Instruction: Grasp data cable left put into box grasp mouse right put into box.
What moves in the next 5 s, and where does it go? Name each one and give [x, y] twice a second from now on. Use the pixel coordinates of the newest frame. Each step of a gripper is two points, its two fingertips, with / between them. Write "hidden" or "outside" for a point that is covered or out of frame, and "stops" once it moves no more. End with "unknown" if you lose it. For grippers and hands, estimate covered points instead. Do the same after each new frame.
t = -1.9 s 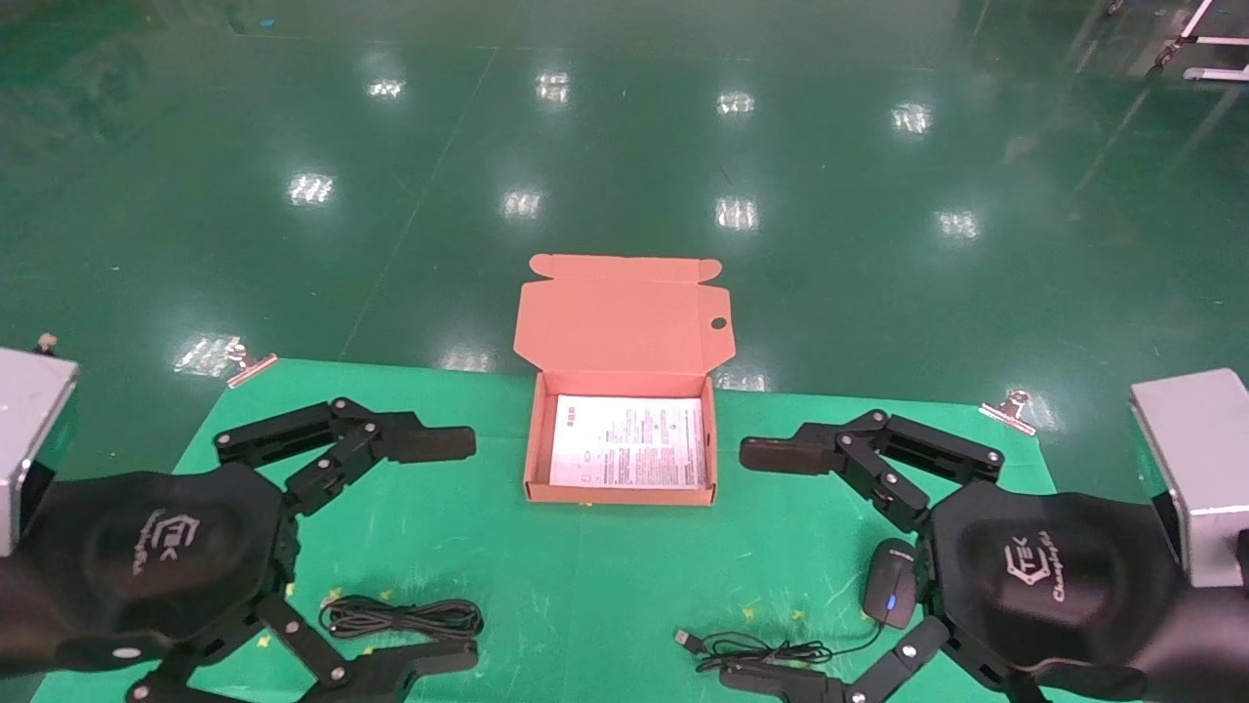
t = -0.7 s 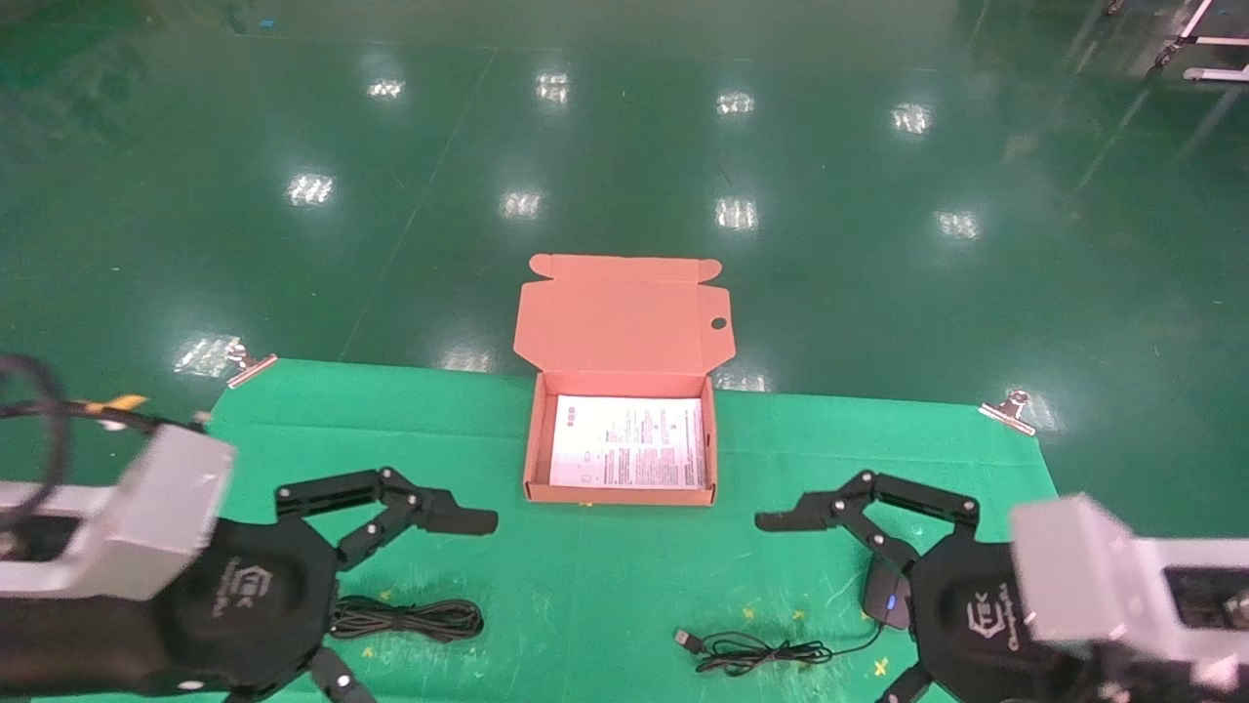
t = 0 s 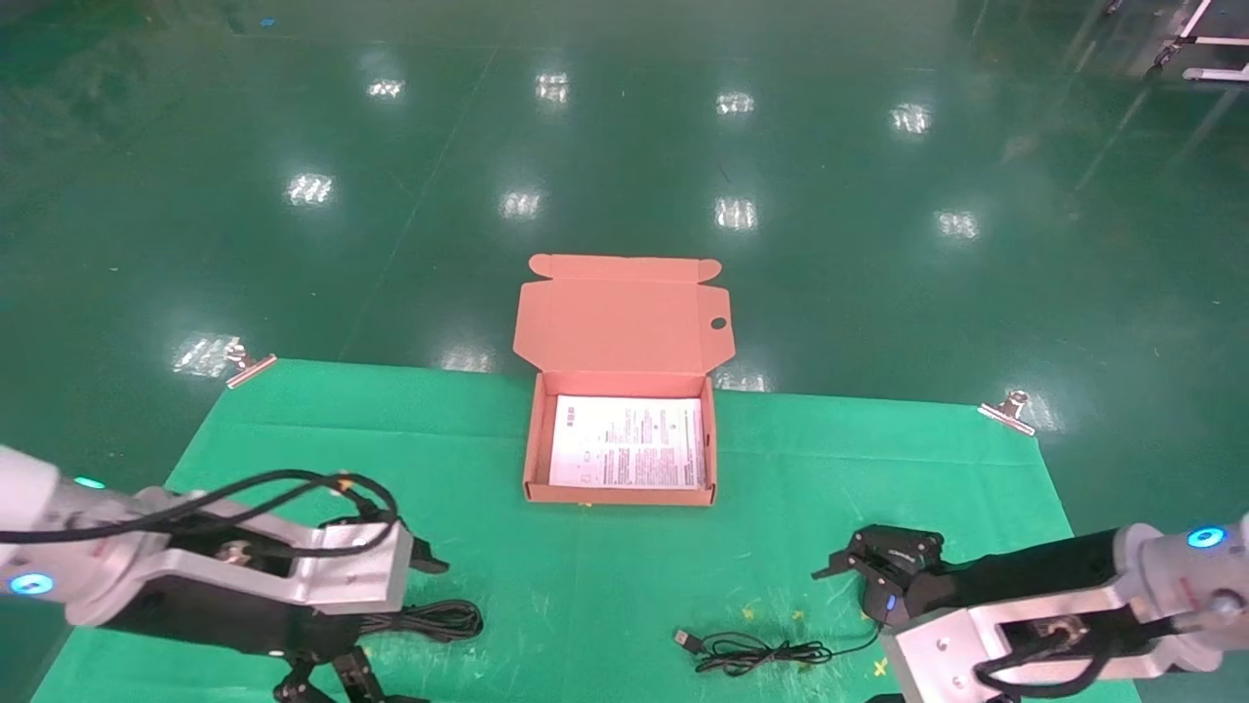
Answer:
coiled black data cable: [402, 617] [402, 617] [402, 617] [402, 617] [402, 617] [402, 617] [404, 611] [404, 575] [406, 475] [411, 281] [420, 200]
black wired mouse: [892, 582] [892, 582] [892, 582] [892, 582] [892, 582] [892, 582] [892, 582] [888, 567] [841, 495] [729, 335] [633, 245]
robot's left gripper: outside/[455, 596] [379, 688]/[403, 595] [392, 674]/[404, 589] [393, 667]/[399, 589] [387, 660]/[392, 585] [389, 654]/[394, 589] [394, 640]/[396, 606] [397, 619]/[398, 606] [385, 477]/[386, 467] [389, 301]/[390, 290] [405, 216]/[404, 205]
robot's right gripper: outside/[817, 596] [873, 698]/[828, 607] [823, 693]/[790, 606] [801, 691]/[773, 610] [804, 676]/[777, 600] [800, 670]/[777, 603] [791, 655]/[778, 619] [791, 624]/[788, 613] [806, 430]/[806, 425] [697, 236]/[698, 231] [614, 146]/[614, 140]

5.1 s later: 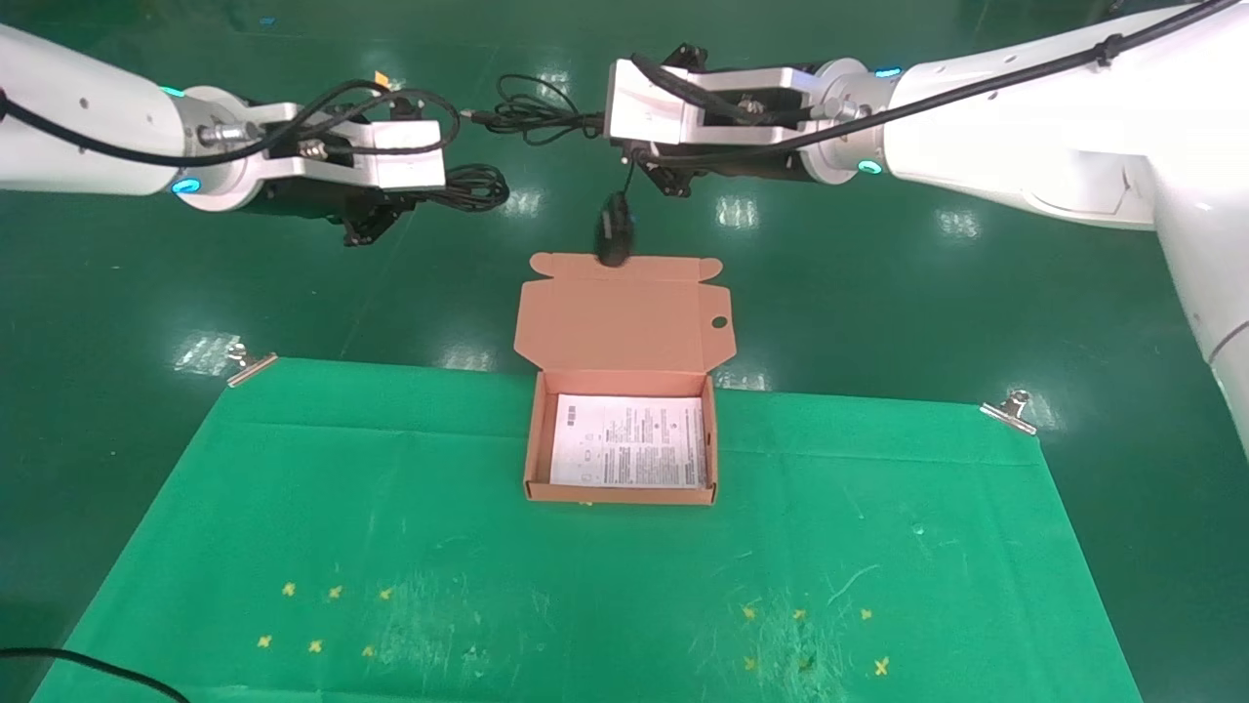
coiled black data cable: [422, 189] [406, 228] [340, 285] [328, 297] [328, 297] [367, 309] [427, 324] [555, 355] [605, 391] [628, 414] [620, 445]
black wired mouse: [615, 230] [634, 322] [632, 389] [584, 434] [595, 469] stops
robot's left gripper: [405, 209]/[404, 198] [388, 240]/[387, 229] [323, 301]/[323, 291] [301, 315]/[301, 305] [301, 316]/[300, 305] [310, 320]/[310, 309] [432, 345]/[432, 335] [557, 370]/[557, 361] [593, 405]/[594, 397] [609, 414]/[610, 405] [604, 408]/[605, 390]
robot's right gripper: [609, 138]/[609, 132] [606, 191]/[606, 185] [586, 285]/[586, 280] [562, 357]/[563, 352] [598, 402]/[599, 398] [636, 434]/[638, 430] [680, 406]/[686, 388] [765, 334]/[786, 287] [810, 303]/[846, 230] [820, 298]/[858, 219] [823, 282]/[862, 202]

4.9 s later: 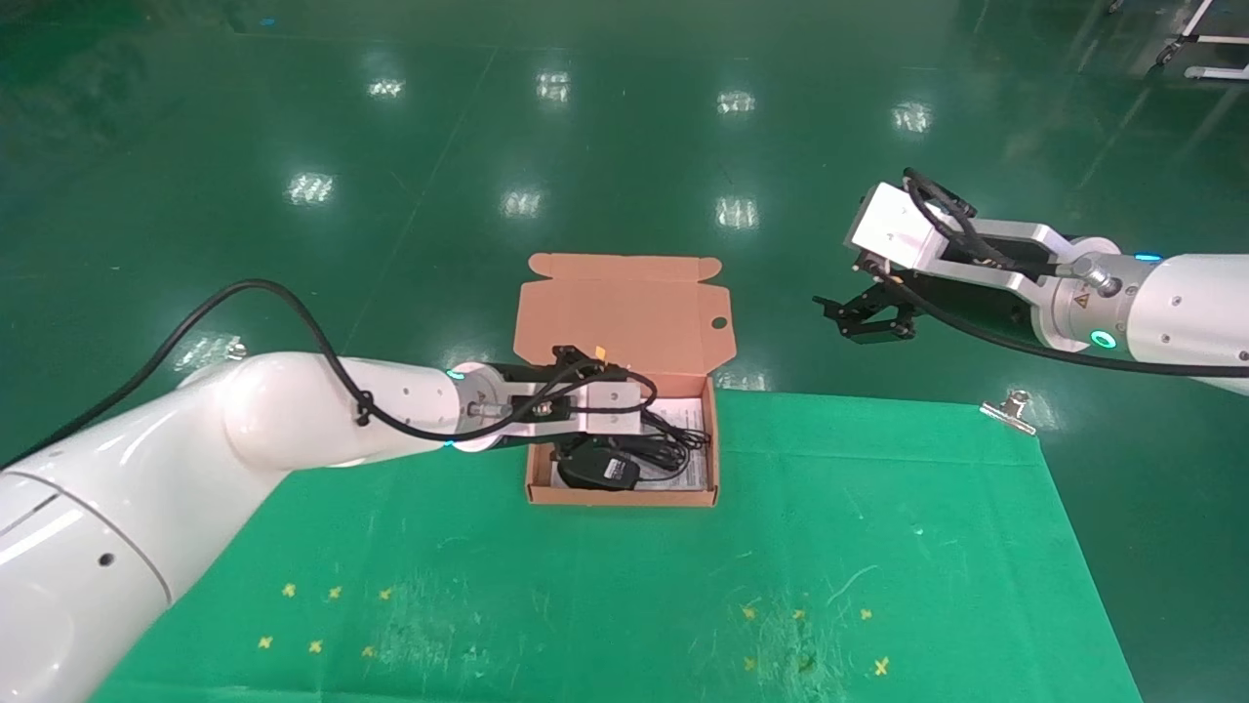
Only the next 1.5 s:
robot's left gripper: [606, 415]/[607, 399] [594, 329]/[592, 289] [598, 355]/[580, 288] [600, 412]/[569, 336]
robot's right gripper: [820, 293]/[858, 214] [843, 197]/[889, 105] [812, 263]/[856, 179] [755, 378]/[795, 298]

